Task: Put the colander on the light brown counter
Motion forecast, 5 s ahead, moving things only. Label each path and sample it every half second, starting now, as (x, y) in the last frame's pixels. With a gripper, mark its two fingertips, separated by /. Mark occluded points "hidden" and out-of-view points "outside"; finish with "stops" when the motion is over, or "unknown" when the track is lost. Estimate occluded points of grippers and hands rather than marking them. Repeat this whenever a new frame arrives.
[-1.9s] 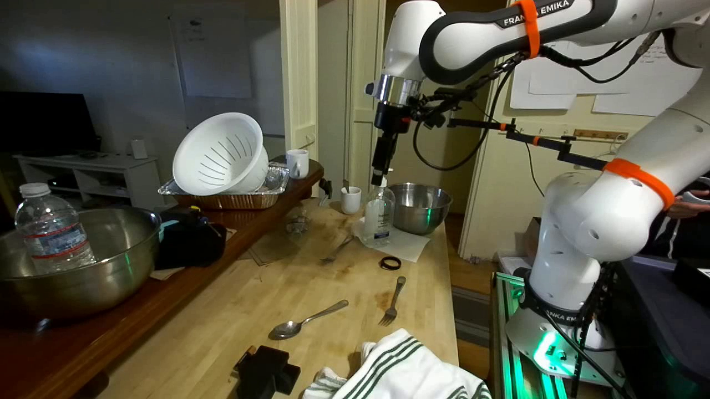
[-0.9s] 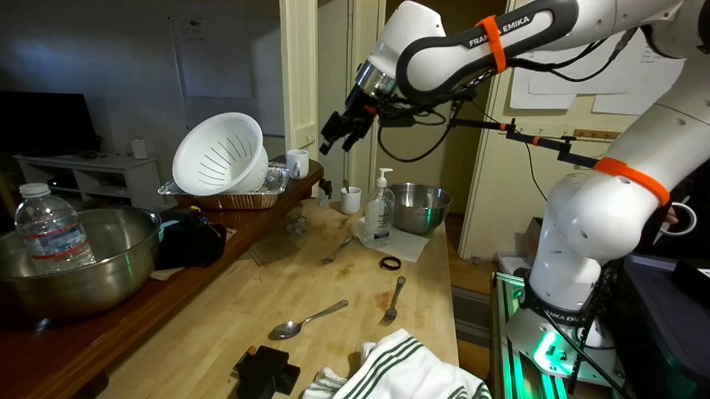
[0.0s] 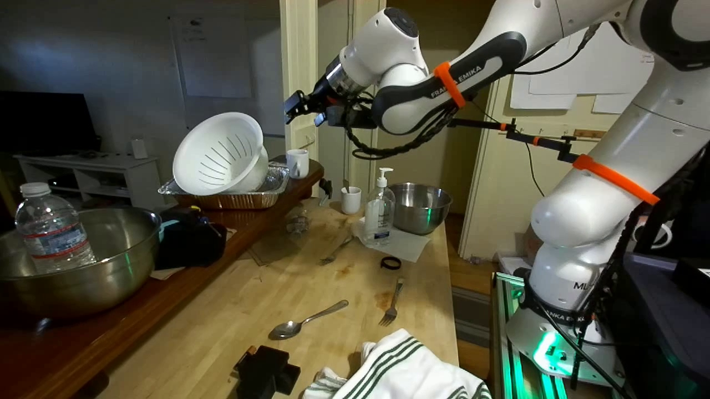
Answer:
white plastic colander: (221, 155) (221, 155) (221, 155) (221, 155) (221, 155) (218, 147) (215, 139) (214, 120) (230, 75) (274, 94) (319, 156)
gripper: (314, 123)/(286, 122) (297, 117)/(266, 121) (290, 146)/(259, 150) (268, 144)/(234, 142) (268, 143)/(234, 140) (276, 154)/(247, 151) (268, 152)/(259, 150) (258, 116)/(252, 114) (280, 72)/(275, 69) (324, 75)/(319, 71) (372, 141)/(366, 138)

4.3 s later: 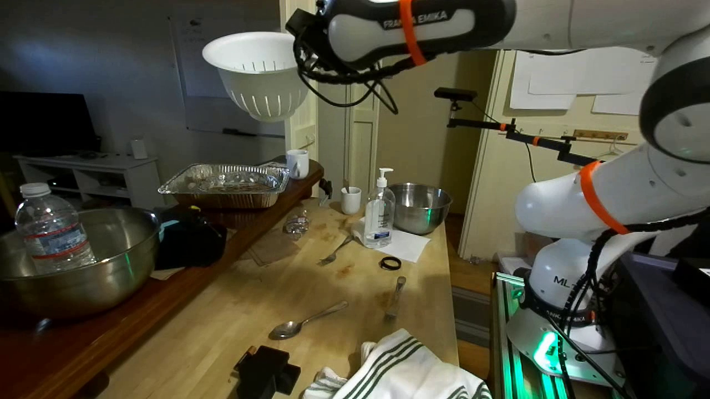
white plastic colander: (260, 73) (304, 135) (332, 183) (336, 196) (336, 200) (324, 214) (280, 235) (274, 248) (289, 242) (283, 248) (277, 253)
gripper: (310, 70)/(306, 66) (357, 119)/(352, 115) (384, 167)/(379, 165) (381, 178)/(376, 176) (385, 178)/(380, 176) (370, 190)/(365, 188) (334, 211)/(328, 209) (325, 219)/(320, 218) (341, 211)/(336, 210) (333, 214)/(327, 213) (328, 225)/(323, 224)

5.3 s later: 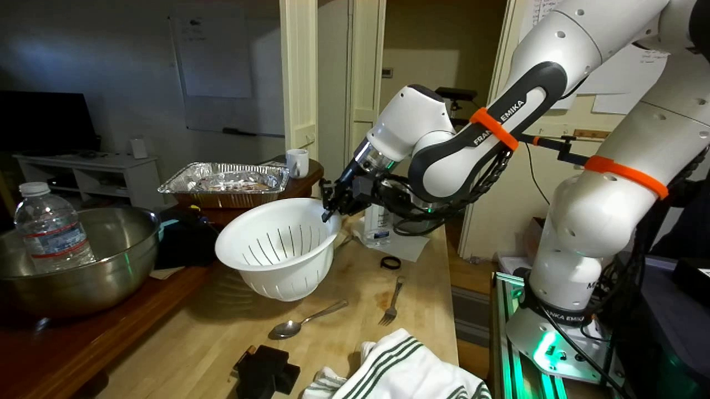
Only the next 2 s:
white plastic colander: (278, 247) (281, 247) (289, 238) (292, 246) (296, 252)
gripper: (329, 222)/(324, 221) (330, 223)/(325, 222) (336, 215)/(331, 214) (338, 222)/(333, 221) (348, 221)/(328, 216)

